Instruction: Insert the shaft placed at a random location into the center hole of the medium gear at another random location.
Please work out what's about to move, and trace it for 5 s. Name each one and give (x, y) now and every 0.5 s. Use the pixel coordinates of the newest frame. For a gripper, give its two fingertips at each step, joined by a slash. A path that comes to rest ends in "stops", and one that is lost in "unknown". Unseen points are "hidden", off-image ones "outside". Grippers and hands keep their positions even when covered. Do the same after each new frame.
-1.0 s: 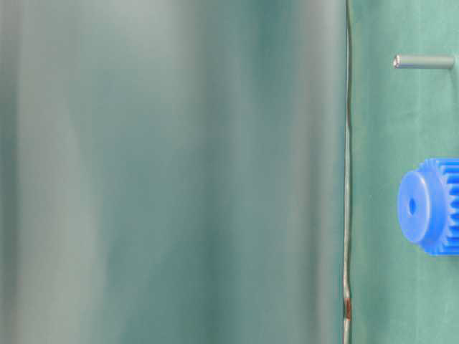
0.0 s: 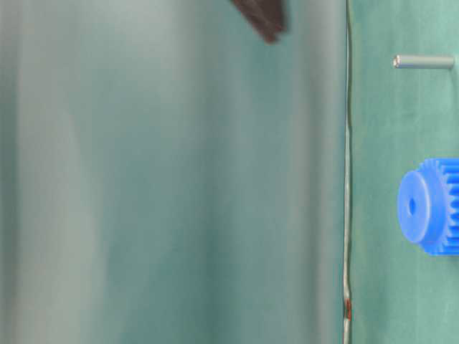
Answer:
silver metal shaft: (424, 62) (424, 62) (424, 62) (407, 64) (385, 66) (364, 68) (358, 82) (360, 124) (372, 184) (373, 203) (378, 206)
black robot gripper: (281, 32)/(271, 41) (376, 62)/(357, 62) (406, 72)/(385, 69) (389, 74)/(373, 72) (364, 77)/(353, 74) (340, 79)/(334, 77) (333, 93)/(329, 91) (334, 134)/(331, 131) (345, 197)/(342, 193) (347, 215)/(343, 211) (351, 219)/(348, 215)

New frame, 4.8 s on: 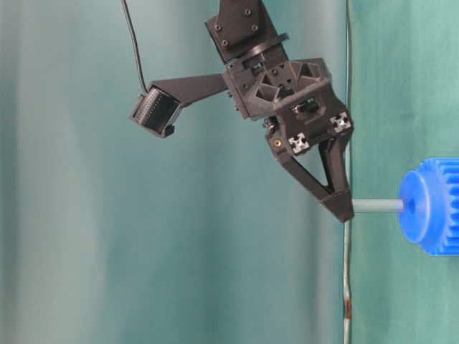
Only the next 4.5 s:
silver metal shaft: (373, 206) (388, 206) (404, 206) (424, 206) (431, 206) stops
black robot gripper: (346, 219)/(343, 215) (362, 219)/(358, 215) (377, 219)/(374, 216) (399, 221)/(395, 218) (407, 222)/(403, 218) (408, 222)/(403, 219) (377, 223)/(369, 217) (350, 212)/(339, 204) (346, 170)/(334, 163) (342, 130)/(328, 125)

